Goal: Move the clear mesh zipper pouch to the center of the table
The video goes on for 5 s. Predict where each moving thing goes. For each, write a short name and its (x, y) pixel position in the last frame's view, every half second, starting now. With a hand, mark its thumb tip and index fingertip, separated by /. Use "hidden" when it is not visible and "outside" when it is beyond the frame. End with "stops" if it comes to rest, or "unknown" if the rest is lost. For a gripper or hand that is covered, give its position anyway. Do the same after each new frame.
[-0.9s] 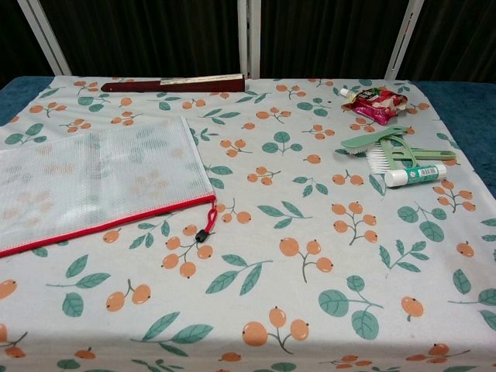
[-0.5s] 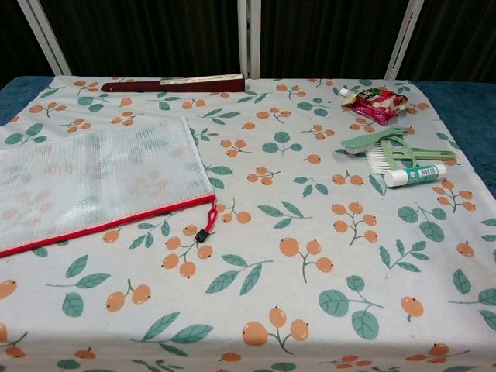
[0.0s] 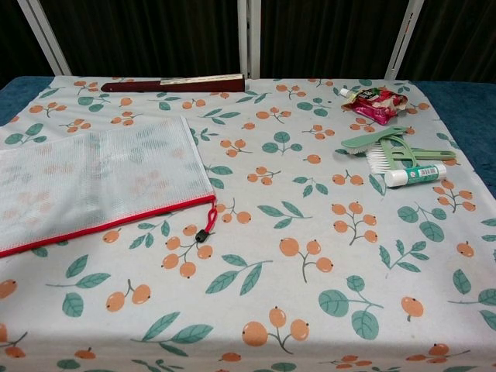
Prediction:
clear mesh pouch with red zipper: (88, 182) (88, 182) (88, 182) (88, 182) (88, 182) (88, 182) (85, 180) (73, 174) (63, 168) (59, 164) (62, 164)
left robot hand: outside (174, 206)/(212, 190) (191, 214)/(222, 204) (201, 218)/(223, 211) (202, 220)/(214, 214) (199, 220)/(206, 215) (191, 197)/(198, 191) (164, 141)/(169, 134) (134, 100)/(138, 93) (114, 82)/(120, 75) (112, 80)/(117, 72)
right robot hand: outside outside outside outside outside outside outside outside outside (246, 86)/(193, 34) (167, 109)/(127, 74)

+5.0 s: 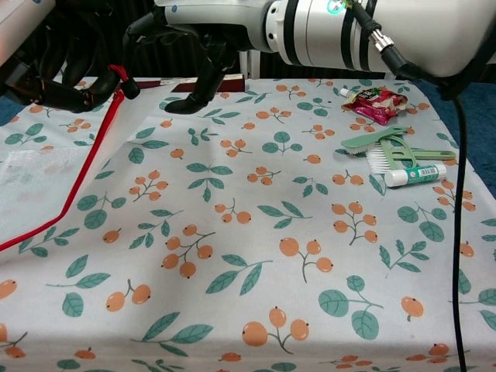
clear mesh pouch with red zipper: (62, 164) (60, 161) (71, 161) (104, 141) (134, 120) (161, 112) (187, 115) (218, 117) (241, 119) (225, 162) (252, 190)
left robot hand: (112, 80)/(117, 72) (107, 73)/(112, 64) (95, 66)/(101, 57) (103, 72)/(108, 61) (117, 84)/(120, 74) (116, 113)/(119, 102) (107, 149)/(110, 140) (91, 173)/(95, 163) (73, 184)/(76, 174) (73, 182)/(84, 136) (41, 162)/(40, 108)
right robot hand: (167, 109)/(127, 74) (140, 107)/(111, 71) (124, 100)/(113, 74) (142, 55)/(134, 38) (155, 33)/(148, 19) (173, 34)/(168, 21) (206, 50)/(203, 38) (252, 58)/(249, 45) (290, 55)/(289, 40) (298, 108)/(295, 96) (381, 215)/(314, 142)

